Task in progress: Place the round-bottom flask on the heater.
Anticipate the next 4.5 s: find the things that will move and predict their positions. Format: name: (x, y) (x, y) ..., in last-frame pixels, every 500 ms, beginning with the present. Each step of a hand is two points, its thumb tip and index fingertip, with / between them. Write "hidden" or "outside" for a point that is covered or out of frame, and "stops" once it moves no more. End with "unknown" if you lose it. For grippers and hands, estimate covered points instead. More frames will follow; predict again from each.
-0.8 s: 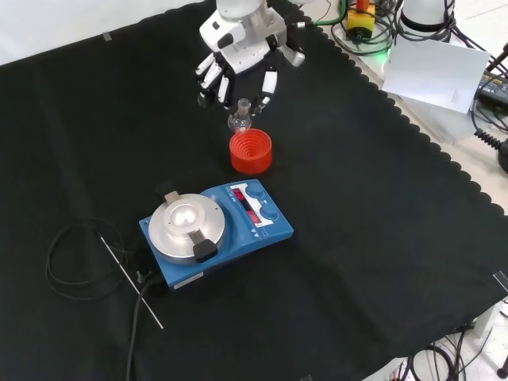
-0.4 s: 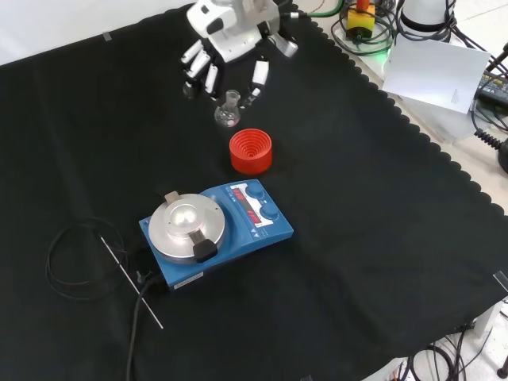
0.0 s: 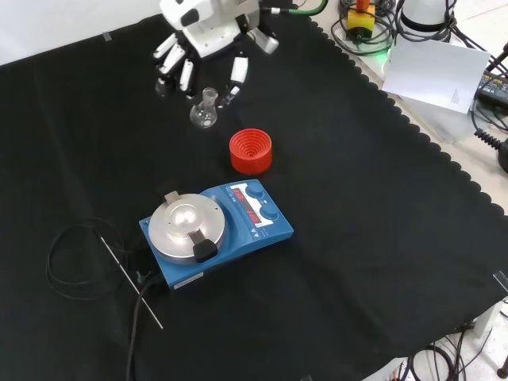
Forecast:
clear glass round-bottom flask: (205, 110) (188, 138) (191, 168) (192, 188) (191, 203) (188, 209) (185, 213) stops
white and black robot hand: (219, 106)/(197, 100) (202, 133)/(179, 129) (205, 162)/(181, 161) (206, 179)/(182, 181) (206, 192)/(181, 195) (202, 197)/(178, 201) (200, 202)/(175, 206) (201, 200)/(165, 208) (209, 194)/(150, 205) (217, 187)/(152, 198)

